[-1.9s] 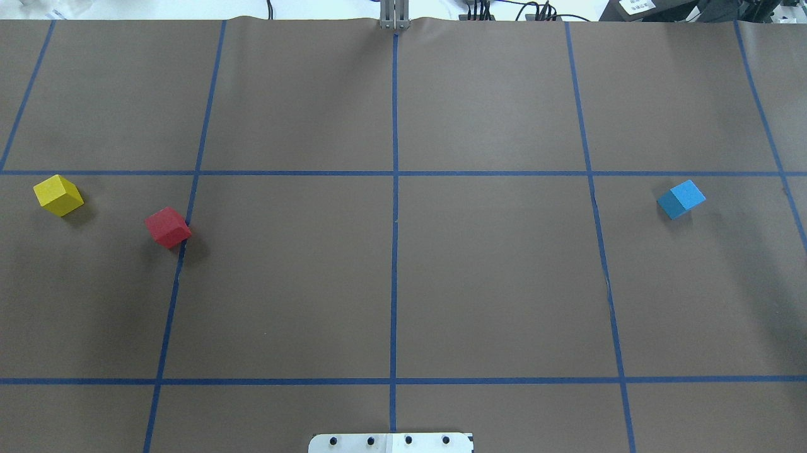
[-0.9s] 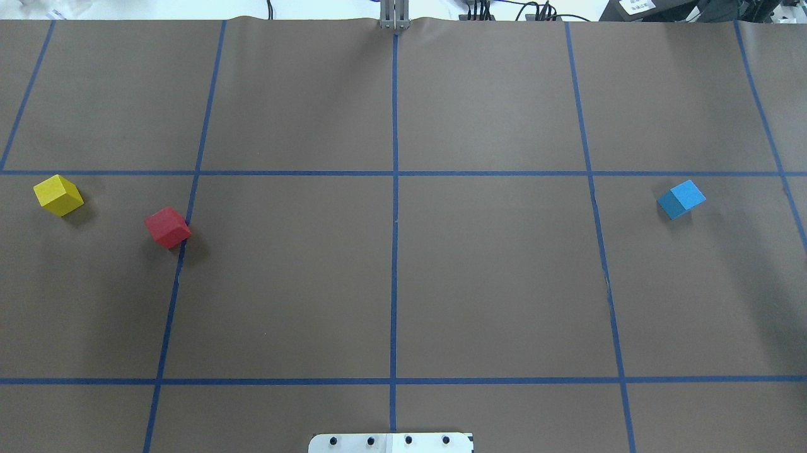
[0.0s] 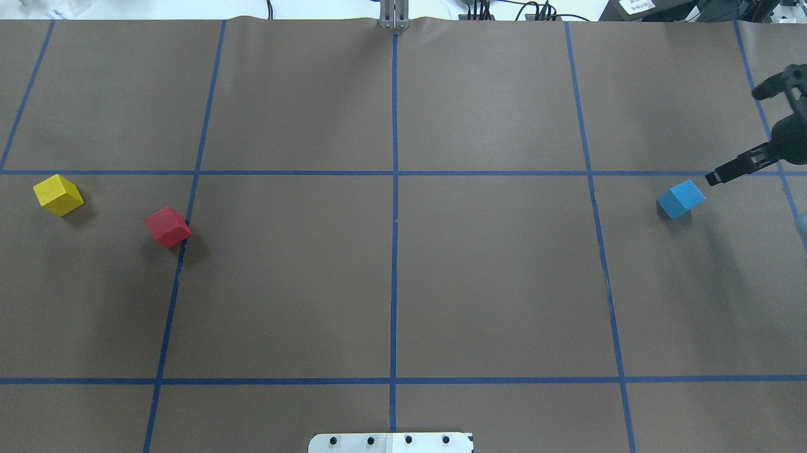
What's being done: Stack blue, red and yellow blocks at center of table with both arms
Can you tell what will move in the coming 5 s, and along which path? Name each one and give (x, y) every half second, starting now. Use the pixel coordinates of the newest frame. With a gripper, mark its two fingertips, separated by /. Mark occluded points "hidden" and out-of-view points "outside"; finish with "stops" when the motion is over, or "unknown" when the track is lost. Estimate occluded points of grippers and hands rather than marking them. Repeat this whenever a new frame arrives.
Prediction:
blue block: (681, 199) (681, 199) (681, 199) (681, 199) (681, 199) (681, 199) (637, 184) (589, 167) (515, 159) (406, 186) (388, 204)
robot's right gripper: (703, 183)/(739, 166) (660, 204)/(694, 185) (666, 200)/(697, 179) (670, 184)/(701, 164) (672, 197)/(704, 176) (668, 204)/(699, 183) (670, 201)/(690, 189) (643, 166)/(664, 156) (492, 157)/(520, 152) (383, 181)/(411, 182) (378, 203)/(404, 204)

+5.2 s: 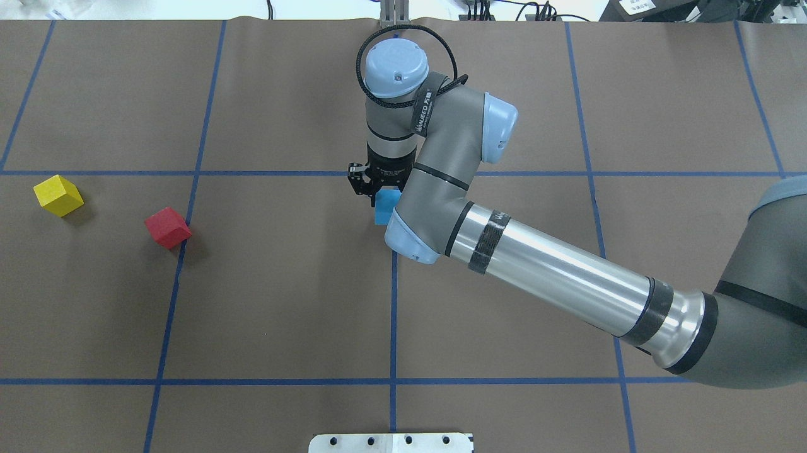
blue block: (388, 206) (395, 217) stops
red block: (168, 228) (168, 228) (168, 228) (168, 228) (168, 228) (168, 228) (168, 228) (168, 228) (167, 225) (195, 218) (266, 205)
robot's left gripper: outside outside outside outside outside/(18, 158) (68, 195)/(118, 182) (134, 226)/(180, 210) (147, 236)/(193, 222) (151, 237)/(193, 225) (159, 228)/(187, 221) (232, 202)/(263, 198)
robot's right gripper: (383, 209)/(409, 210) (386, 212)/(412, 213) (371, 201)/(417, 203) (411, 170)/(459, 173) (484, 152)/(531, 151) (529, 151)/(574, 146) (549, 155)/(594, 147) (551, 155)/(596, 148) (552, 156)/(596, 148) (553, 157)/(597, 149) (570, 153)/(614, 145)

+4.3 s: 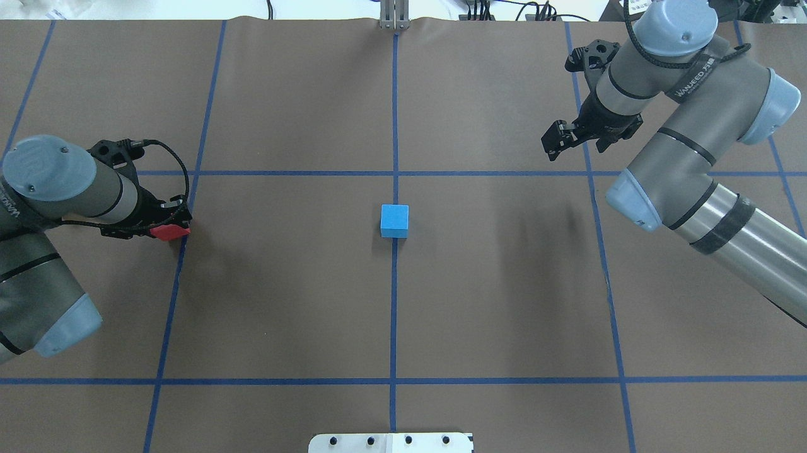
red block: (166, 223) (237, 210) (307, 197) (361, 192) (379, 196) (387, 200) stops
robot's left gripper: (159, 233)/(186, 226) (188, 211)/(218, 206) (297, 194)/(328, 192) (349, 197)/(378, 199) (367, 203)/(395, 203) (375, 207)/(403, 207) (376, 211)/(404, 211) (376, 211)/(405, 211) (376, 211)/(405, 211) (367, 212)/(416, 211) (324, 175)/(375, 175)
robot's right gripper: (552, 156)/(597, 149) (556, 157)/(600, 149) (603, 143)/(647, 136) (631, 136)/(677, 132) stops

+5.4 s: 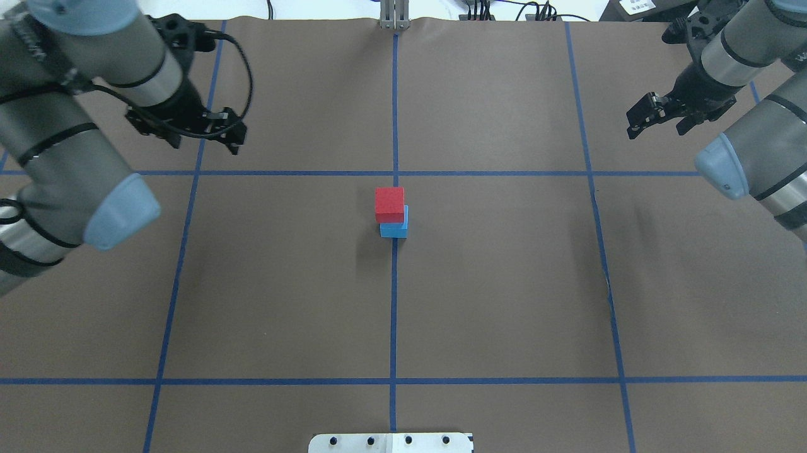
yellow block: hidden (58, 195) (58, 195) (58, 195) (58, 195) (58, 195) (58, 195) (58, 195) (58, 193) (152, 199) (251, 206)
robot's left gripper: (193, 144)/(246, 150) (31, 154)/(87, 161) (7, 163)/(64, 150) (14, 170)/(64, 150) (24, 189)/(70, 168) (32, 199)/(79, 180) (37, 207)/(84, 188) (36, 210)/(80, 193) (53, 203)/(79, 192) (64, 183)/(94, 177) (198, 183)/(231, 183)

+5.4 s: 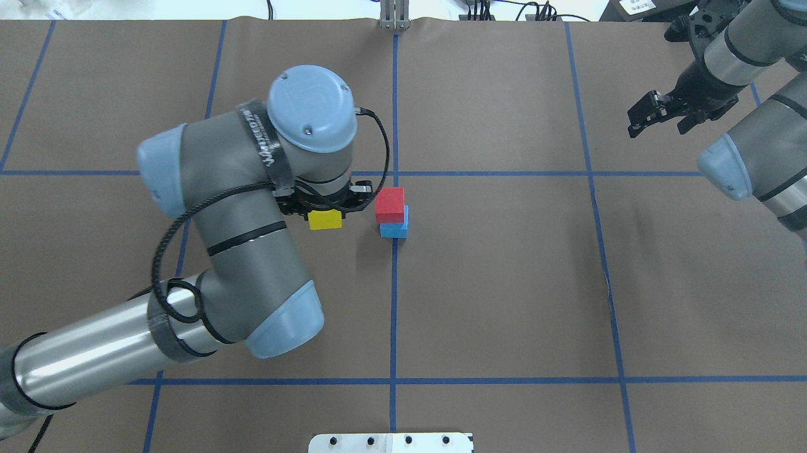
yellow block: (324, 211) (372, 214) (390, 208) (390, 200) stops
robot's left gripper: (298, 212)/(329, 211) (369, 218)/(398, 217) (374, 213)/(404, 214) (374, 206)/(404, 207) (377, 203)/(407, 204) (380, 202)/(409, 202) (379, 202)/(409, 202) (378, 202)/(407, 203) (367, 204)/(414, 203) (357, 188)/(410, 187) (237, 147)/(295, 154)
robot's right gripper: (632, 134)/(678, 130) (632, 134)/(678, 130) (632, 134)/(678, 130) (632, 134)/(678, 130) (632, 134)/(678, 130) (633, 133)/(679, 129) (633, 132)/(679, 129) (633, 132)/(680, 128) (636, 129)/(682, 126) (640, 121)/(686, 118) (646, 107)/(692, 102)

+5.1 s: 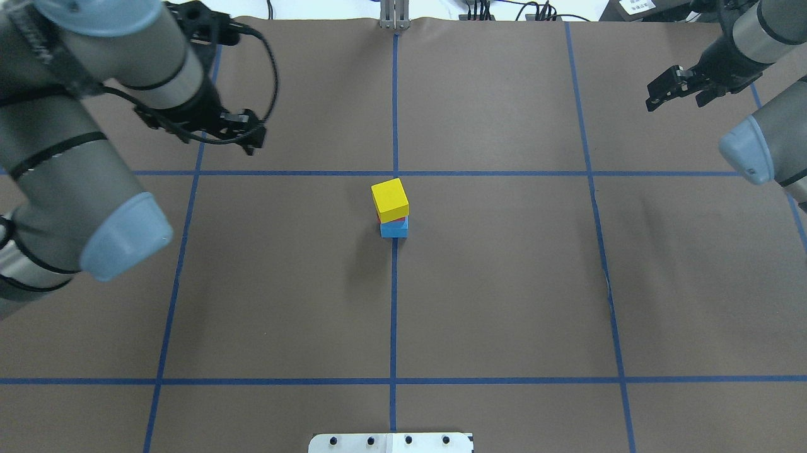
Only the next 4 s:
robot's left gripper: (192, 138)/(250, 149) outside outside outside outside outside stops
robot's right gripper: (654, 106)/(701, 102) (760, 88)/(806, 86) outside outside outside outside outside stops

